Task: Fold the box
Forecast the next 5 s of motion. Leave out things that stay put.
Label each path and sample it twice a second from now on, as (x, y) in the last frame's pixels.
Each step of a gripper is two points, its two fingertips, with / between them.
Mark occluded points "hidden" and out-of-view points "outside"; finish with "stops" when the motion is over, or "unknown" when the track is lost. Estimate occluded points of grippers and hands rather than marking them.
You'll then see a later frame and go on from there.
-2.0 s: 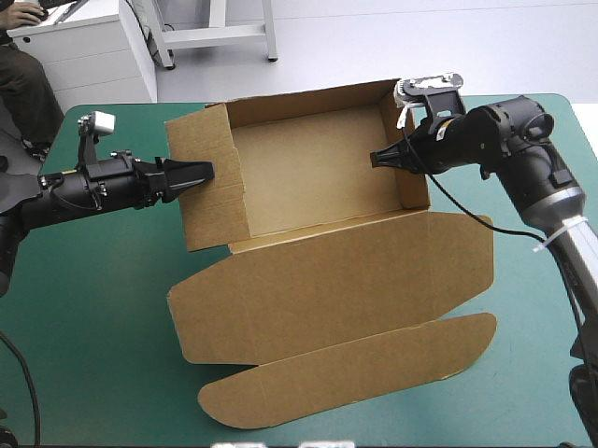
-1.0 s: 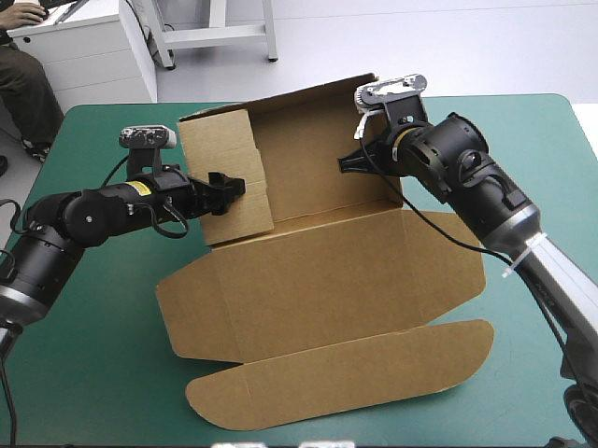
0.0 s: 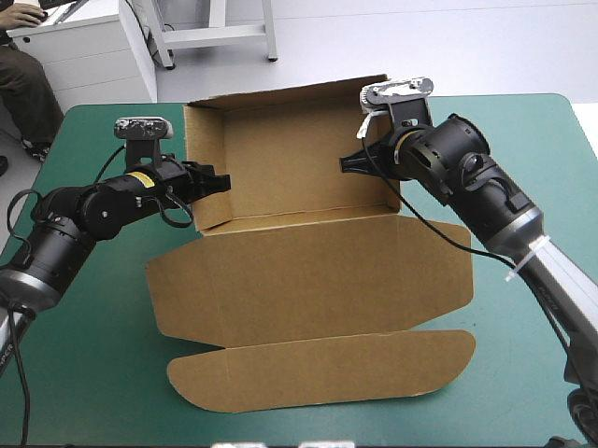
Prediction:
brown cardboard box: (310, 245) (317, 264) (324, 286) (321, 297) (320, 297) (320, 297) (320, 297) (320, 297) (320, 297) (320, 297) (330, 277)
left gripper: (212, 172)/(210, 176) (223, 184)/(226, 186) (235, 200)/(241, 201) (239, 211)/(245, 212) (232, 203)/(257, 206) (215, 171)/(243, 174) (174, 190)/(203, 196) (129, 219)/(159, 227) (97, 294)/(132, 299) (86, 322)/(121, 328) (82, 323)/(117, 330)
right gripper: (381, 154)/(388, 153) (392, 176)/(398, 176) (400, 199)/(406, 199) (393, 215)/(399, 214) (384, 208)/(410, 206) (382, 171)/(412, 169) (382, 177)/(412, 173) (381, 190)/(412, 185) (371, 206)/(406, 202) (367, 216)/(408, 215) (391, 197)/(409, 197)

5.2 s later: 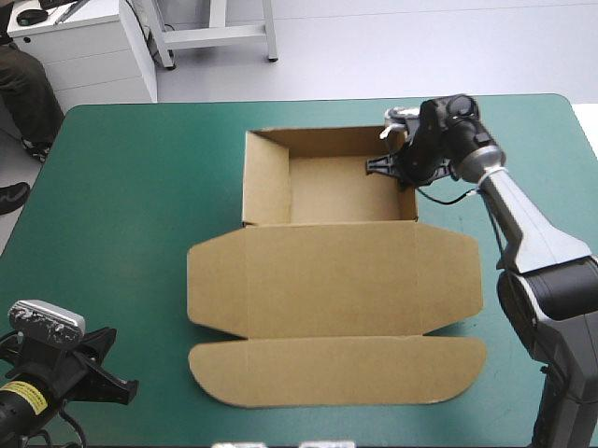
brown cardboard box: (335, 269) (451, 179) (512, 208) (507, 238) stops
left gripper: (80, 323)/(116, 329) (77, 321)/(112, 328) (74, 320)/(108, 327) (74, 320)/(108, 327) (78, 324)/(109, 330) (91, 319)/(101, 322) (72, 333)/(81, 336) (81, 346)/(89, 349) (85, 346)/(93, 349) (88, 345)/(96, 348) (90, 344)/(98, 347)
right gripper: (402, 189)/(409, 188) (553, 128)/(560, 130) outside (594, 200)/(596, 205) outside (543, 203)/(579, 200) (526, 277)/(538, 276) (522, 327)/(532, 326) (520, 335)/(529, 333) (517, 338)/(526, 336) (515, 340)/(524, 339)

